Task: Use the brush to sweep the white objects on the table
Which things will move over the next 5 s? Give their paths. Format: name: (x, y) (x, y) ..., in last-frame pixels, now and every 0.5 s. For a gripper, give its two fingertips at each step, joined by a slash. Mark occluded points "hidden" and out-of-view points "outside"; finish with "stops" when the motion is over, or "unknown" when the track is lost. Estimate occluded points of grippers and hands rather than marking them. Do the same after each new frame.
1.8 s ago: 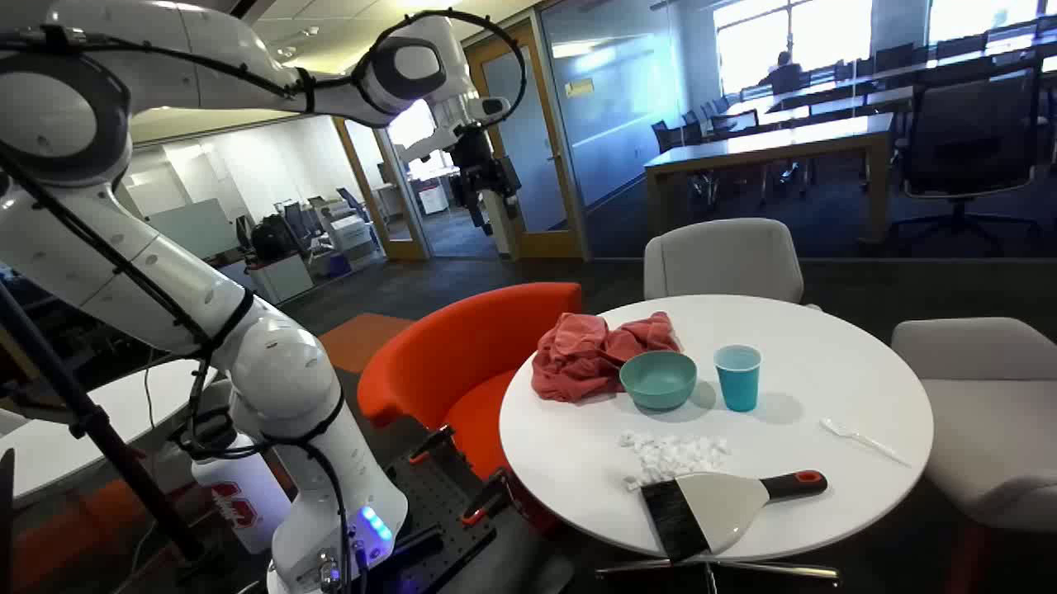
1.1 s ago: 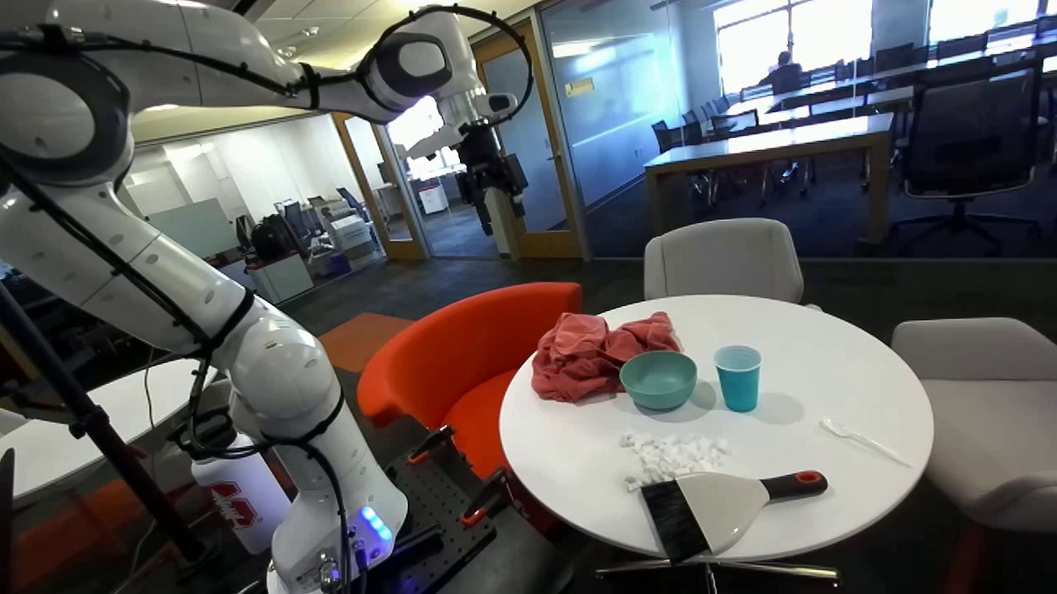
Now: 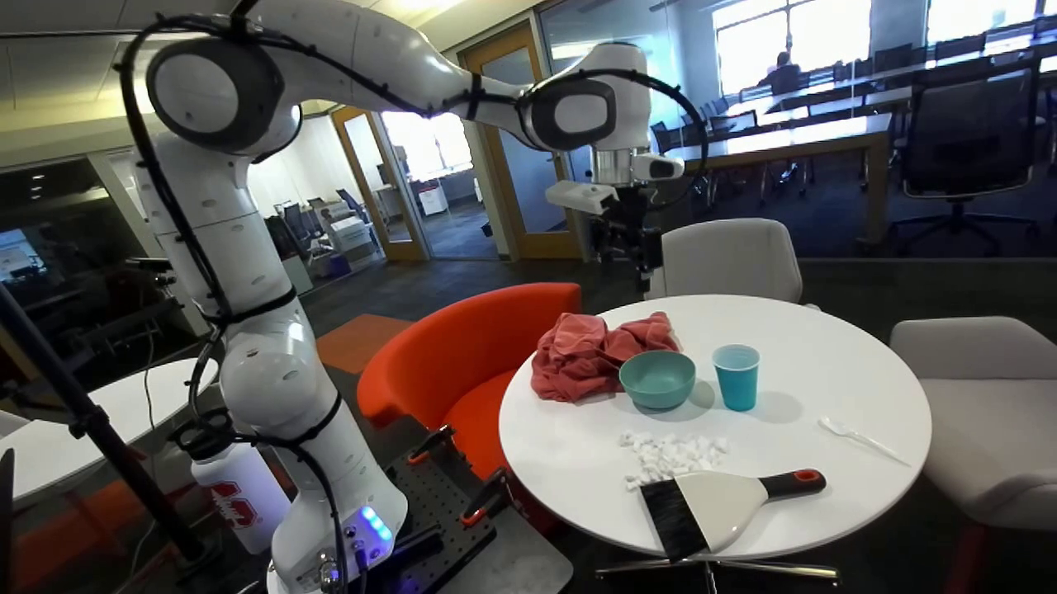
gripper: (644, 292)/(610, 278) (668, 324)/(634, 307) (679, 335)/(647, 315) (724, 390)/(691, 361) (746, 438)/(712, 406) (751, 451)/(718, 419) (754, 471)/(721, 436) (776, 501)/(742, 460) (782, 506)/(748, 464) (772, 508)/(740, 467) (760, 503)/(741, 477)

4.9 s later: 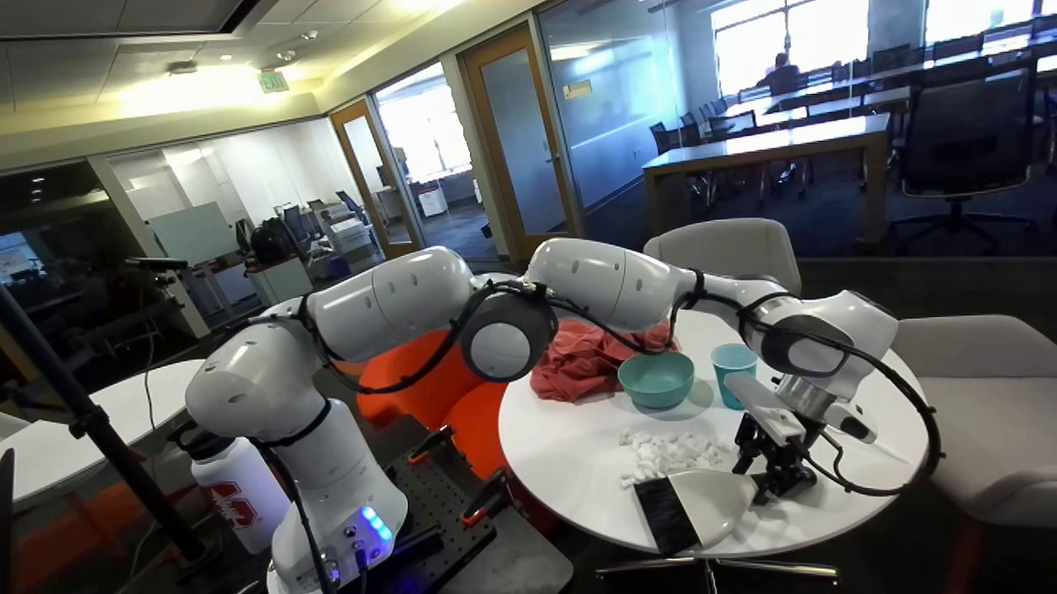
white brush with black bristles: (712, 502) (713, 502) (712, 503) (715, 497) (725, 475) (722, 460) (719, 453) (715, 446) (702, 426) (688, 414) (674, 405)
gripper: (760, 503)/(740, 477) (764, 509)/(738, 473) (761, 511)/(741, 485) (758, 504)/(743, 486) (759, 469)/(755, 465) (756, 455)/(756, 455) (756, 447)/(756, 447) (746, 434)/(746, 434) (731, 418)/(731, 418) (717, 413)/(717, 413) (704, 399)/(704, 399)

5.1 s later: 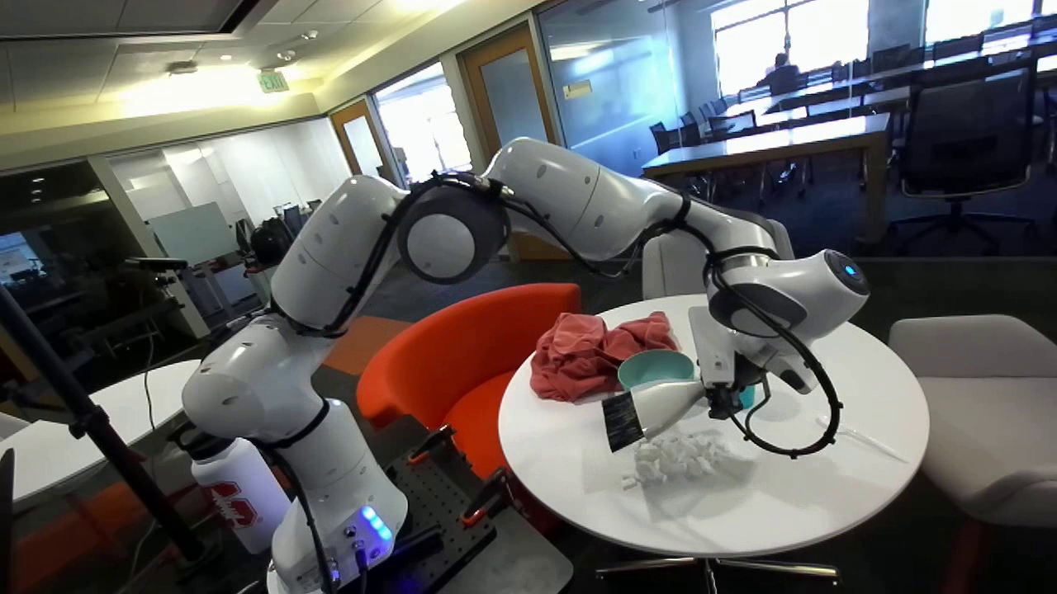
white brush with black bristles: (671, 404) (659, 401) (659, 401) (641, 403) (629, 416) (637, 427) (653, 434) (678, 441) (709, 447) (717, 440) (721, 431)
pile of small white pieces: (672, 459) (672, 459) (672, 459) (672, 459) (672, 459) (674, 459) (676, 459) (689, 462) (709, 467) (715, 469) (720, 470)
gripper: (701, 398)/(701, 398) (689, 396)/(689, 396) (697, 396)/(697, 396) (670, 392)/(670, 392) (659, 405)/(659, 405) (670, 413)/(670, 413) (686, 423)/(686, 423) (725, 429)/(725, 429) (765, 440)/(765, 440) (800, 451)/(800, 451) (767, 421)/(767, 421)

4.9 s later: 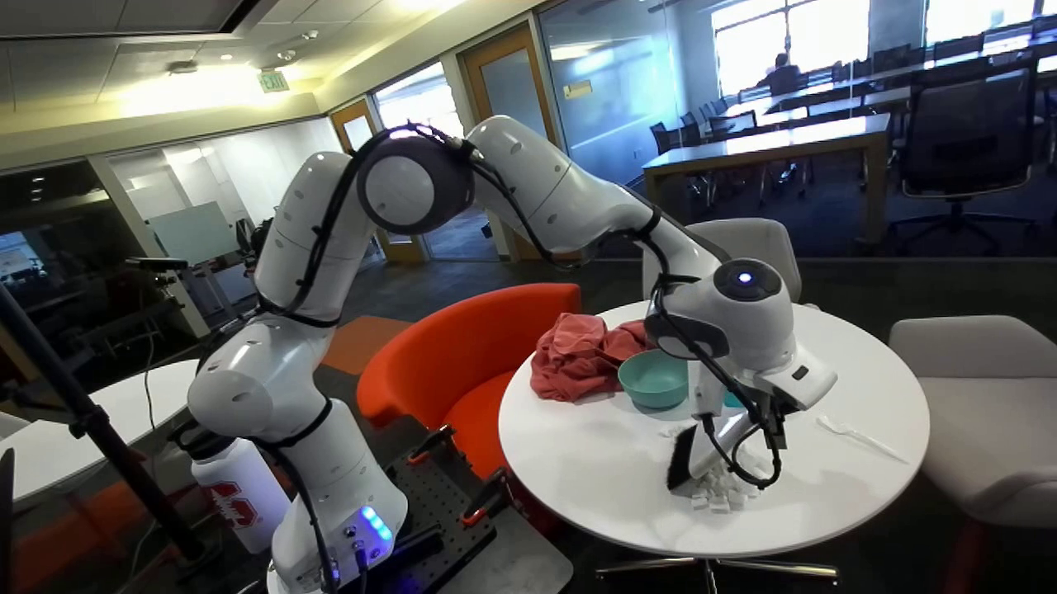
white brush with black bristles: (725, 434) (693, 414) (661, 394) (659, 407) (676, 419) (694, 428) (704, 419) (717, 427) (740, 445) (763, 463) (757, 445)
pile of small white pieces: (720, 470) (720, 470) (720, 470) (720, 470) (721, 470) (722, 470) (725, 470) (729, 472) (737, 479) (745, 489) (749, 492)
gripper: (775, 427)/(775, 427) (720, 394)/(720, 394) (704, 390)/(704, 390) (699, 408)/(699, 408) (727, 429)/(727, 429) (747, 434)/(747, 434) (754, 425)/(754, 425) (763, 437)/(763, 437) (794, 464)/(794, 464) (824, 488)/(824, 488) (830, 480)/(830, 480)

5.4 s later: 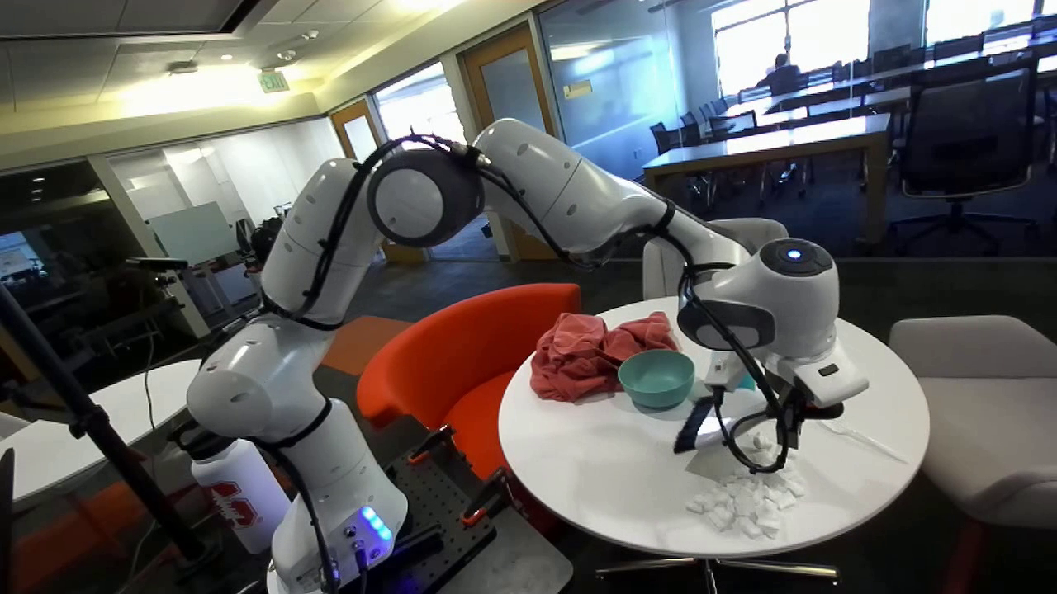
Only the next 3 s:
white brush with black bristles: (742, 416) (678, 392) (624, 392) (587, 412) (579, 436) (583, 448) (583, 449)
gripper: (796, 427)/(796, 427) (726, 404)/(726, 404) (662, 406)/(662, 406) (622, 429)/(622, 429) (608, 451)/(609, 445) (615, 454)/(624, 429) (619, 438)/(627, 405)

